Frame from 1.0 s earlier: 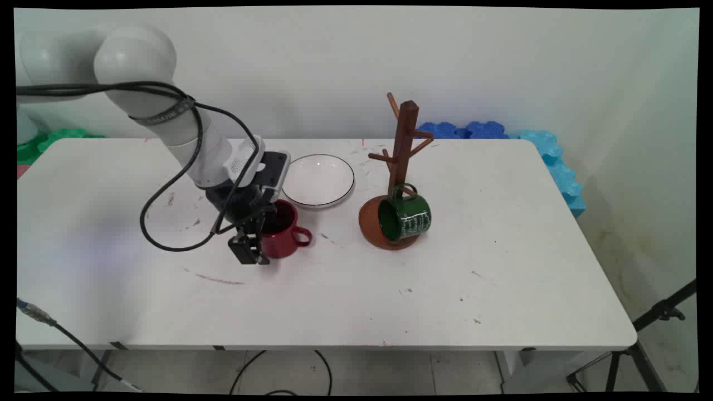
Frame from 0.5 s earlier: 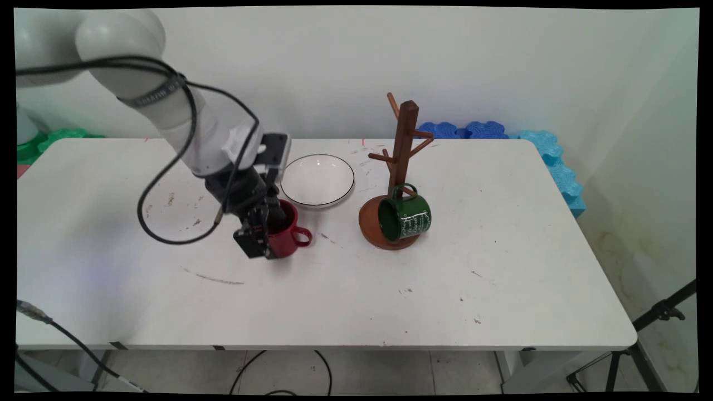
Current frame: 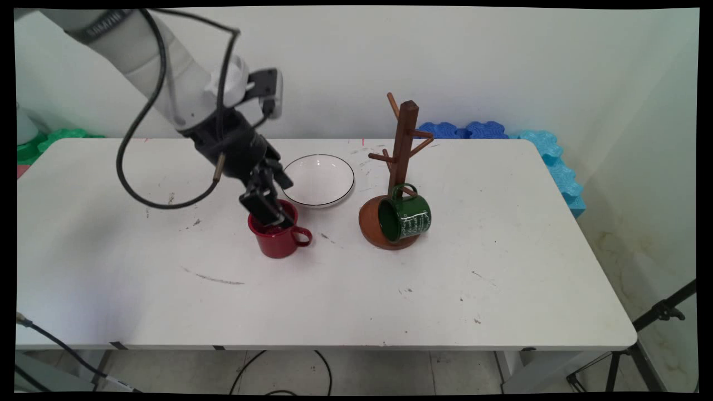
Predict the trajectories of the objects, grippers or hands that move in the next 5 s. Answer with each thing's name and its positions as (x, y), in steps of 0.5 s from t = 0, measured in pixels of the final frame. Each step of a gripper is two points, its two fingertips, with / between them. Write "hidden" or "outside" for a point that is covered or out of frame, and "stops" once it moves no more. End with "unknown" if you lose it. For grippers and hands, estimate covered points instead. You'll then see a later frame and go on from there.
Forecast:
green mug: (405, 215) (405, 215) (405, 215) (405, 215) (405, 215) (405, 215) (405, 215) (406, 214) (410, 212) (422, 208) (419, 205)
robot gripper: (283, 225)/(290, 185) (320, 212)/(312, 175) (349, 219)/(334, 186) (374, 229)/(355, 200) (392, 230)/(372, 205) (405, 232)/(386, 207) (415, 238)/(396, 212) (426, 237)/(406, 213) (432, 232)/(413, 213) (431, 225)/(422, 216) (425, 223)/(419, 216)

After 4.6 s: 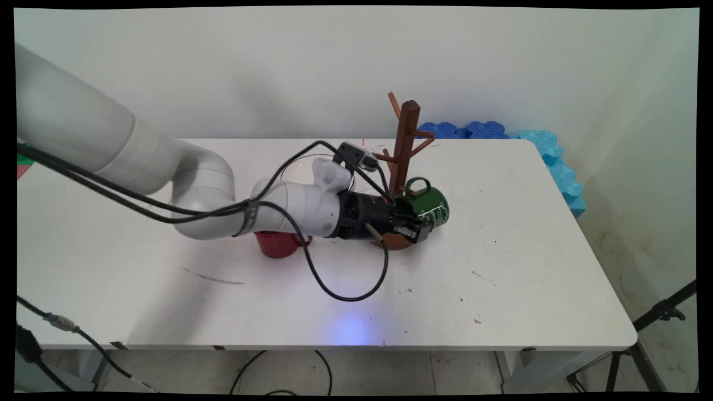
green mug: (424, 207) (418, 204) (411, 202) (402, 201) (390, 209) (372, 213) (334, 213) (285, 222) (245, 234) (224, 251) (218, 265)
robot gripper: (430, 224)/(423, 217) (424, 223)/(417, 216) (417, 222)/(411, 215) (409, 223)/(403, 216) (392, 233)/(388, 225) (367, 239)/(365, 229) (319, 239)/(319, 230) (265, 245)/(268, 236) (224, 255)/(229, 246) (204, 270)/(210, 261) (202, 283)/(207, 274)

